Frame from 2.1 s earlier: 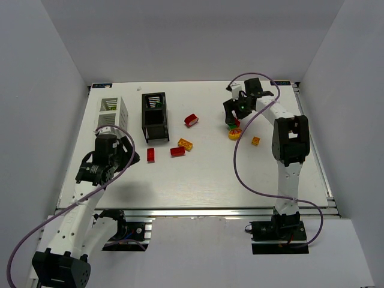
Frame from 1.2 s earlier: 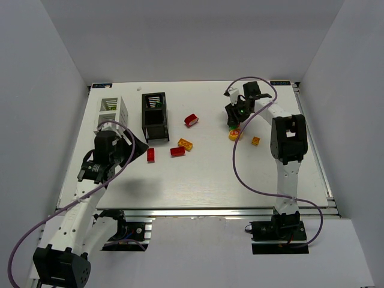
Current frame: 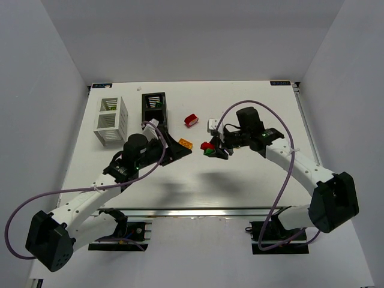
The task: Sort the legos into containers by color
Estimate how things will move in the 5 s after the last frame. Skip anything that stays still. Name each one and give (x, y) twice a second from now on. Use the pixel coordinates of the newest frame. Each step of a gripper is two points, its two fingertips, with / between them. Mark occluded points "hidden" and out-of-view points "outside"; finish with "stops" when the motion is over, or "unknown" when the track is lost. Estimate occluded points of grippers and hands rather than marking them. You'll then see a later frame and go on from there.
small red brick: (207, 146) (202, 152) (199, 157) (199, 158) (201, 157) (203, 156) (198, 152) (190, 148) (187, 144) (185, 143) (183, 141)
green brick: (209, 151) (205, 158) (202, 162) (202, 163) (201, 163) (201, 162) (196, 158) (190, 154) (187, 150) hidden hidden
robot's left gripper: (182, 155)/(191, 151) (189, 158)/(198, 154) (192, 156)/(200, 152) (194, 155)/(200, 153) (195, 156)/(201, 154) (196, 157)/(200, 156) (187, 153)/(192, 151) (178, 150)/(183, 148) (180, 148)/(184, 145) (180, 147)/(184, 144) (176, 146)/(180, 143)
robot's right gripper: (207, 155)/(208, 145) (202, 160)/(201, 149) (200, 166)/(198, 155) (200, 166)/(198, 155) (200, 166)/(198, 155) (199, 166)/(197, 154) (199, 166)/(200, 146) (197, 158)/(203, 147) (186, 153)/(196, 147) (182, 150)/(190, 146) (182, 149)/(186, 147)

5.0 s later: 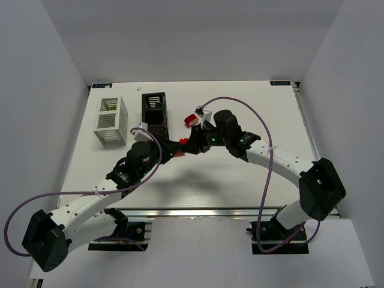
small red brick: (184, 142) (164, 125) (142, 121) (134, 132) (135, 129) (136, 125) (116, 123) (105, 121) (108, 124) (111, 126) hidden
green brick: hidden (179, 139) (167, 116) (155, 99) hidden hidden hidden hidden hidden hidden hidden
robot's left gripper: (177, 146)/(181, 143) (155, 125)/(160, 121) (134, 128)/(141, 123) (128, 139)/(135, 134) (132, 138)/(139, 133) (130, 129)/(136, 125) (108, 128)/(112, 122) (100, 116)/(104, 111) (102, 120)/(106, 115) (99, 122)/(106, 112) (107, 116)/(108, 115)
robot's right gripper: (182, 149)/(186, 147) (185, 153)/(189, 151) (160, 104)/(165, 100) (154, 102)/(159, 98) (148, 104)/(160, 95) (171, 100)/(176, 92) (209, 123)/(209, 123) (216, 132)/(217, 130) (221, 130)/(224, 125) (222, 129)/(227, 123) (230, 124)/(237, 120)

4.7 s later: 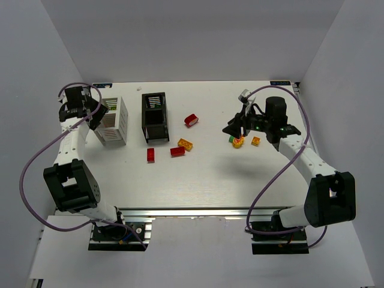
round yellow patterned brick: (238, 141) (238, 141) (238, 141) (238, 141) (230, 147) (215, 161) (207, 165) stops
small green brick: (232, 138) (232, 138) (232, 138) (232, 138) (224, 144) (209, 159) (201, 164) (199, 163) (187, 143) (169, 114) hidden
robot's left gripper: (99, 122)/(106, 111) (113, 124)/(118, 117) (129, 149)/(136, 141) (133, 156)/(139, 147) (162, 159)/(169, 151) (188, 155)/(196, 149) (195, 157)/(203, 153) (198, 160)/(204, 157) (197, 159)/(201, 156) (166, 115)/(171, 112) (145, 94)/(151, 92)
robot's right gripper: (223, 129)/(228, 123) (229, 132)/(240, 124) (233, 144)/(239, 130) (235, 147)/(240, 136) (231, 152)/(234, 141) (212, 171)/(211, 157) (207, 173)/(205, 159) (206, 171)/(204, 156) stops

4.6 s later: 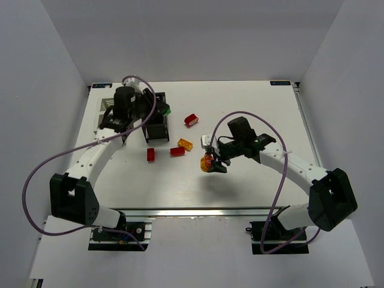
round yellow patterned brick: (206, 163) (207, 163) (207, 164) (208, 164) (194, 149) (166, 127) (152, 119) (154, 123) (155, 127) stops
small green brick: (167, 111) hidden hidden hidden (158, 104) stops
robot's left gripper: (163, 109)/(168, 106) (145, 94)/(151, 91) (147, 92)/(153, 90) (146, 97)/(155, 92) (146, 97)/(146, 97) (126, 146)/(139, 138) (124, 168)/(135, 159) (129, 173)/(140, 163) (136, 168)/(146, 162) (138, 152)/(151, 148) (142, 149)/(155, 146)
robot's right gripper: (206, 171)/(205, 156) (207, 170)/(205, 155) (207, 171)/(205, 156) (207, 171)/(206, 156) (201, 163)/(202, 149) (157, 126)/(164, 114) (152, 120)/(160, 110) (150, 121)/(160, 108) (182, 118)/(183, 116) (201, 143)/(205, 129) (203, 141)/(207, 127)

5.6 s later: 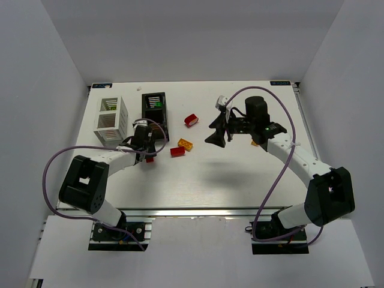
long red brick: (149, 155) (148, 156) hidden (105, 119) (108, 121) (109, 126) hidden (109, 126) stops
robot's left gripper: (145, 153)/(152, 152) (143, 153)/(150, 151) (125, 128)/(132, 125) (97, 117)/(103, 112) (100, 119)/(105, 114) (101, 115)/(106, 110) (120, 139)/(127, 134) (126, 154)/(133, 150) (126, 156)/(134, 151) (126, 155)/(134, 151) (124, 152)/(133, 148)
robot's right gripper: (205, 140)/(209, 127) (205, 140)/(209, 127) (208, 137)/(208, 137) (209, 138)/(209, 138) (209, 140)/(210, 137) (214, 139)/(219, 131) (239, 147)/(252, 137) (250, 145)/(257, 134) (250, 147)/(255, 138) (253, 144)/(255, 139) (240, 142)/(242, 137)

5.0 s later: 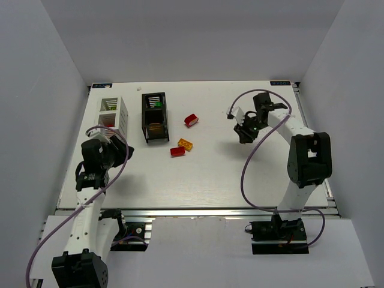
small orange brick: hidden (195, 128) (172, 118) (156, 113) (152, 118) (153, 122) stops
wide red brick: (178, 152) (178, 152) (178, 152) (178, 152) (178, 152) hidden hidden (178, 152) (178, 152) (177, 153) (152, 132)
robot's left gripper: (124, 152)/(133, 148) (122, 151)/(131, 146) (121, 151)/(130, 146) (120, 152)/(131, 146) (122, 153)/(133, 147) (149, 155)/(158, 154) (177, 149)/(188, 155) (183, 146)/(191, 156) (179, 146)/(186, 157) (178, 148)/(183, 154) (152, 121)/(159, 123)
robot's right gripper: (240, 142)/(242, 137) (191, 131)/(191, 124) (169, 121)/(171, 115) (154, 116)/(157, 110) (150, 116)/(156, 105) (169, 108)/(170, 105) (219, 126)/(221, 117) (229, 124)/(232, 115) (233, 126)/(235, 117) (235, 126)/(237, 118) (234, 133)/(234, 133)

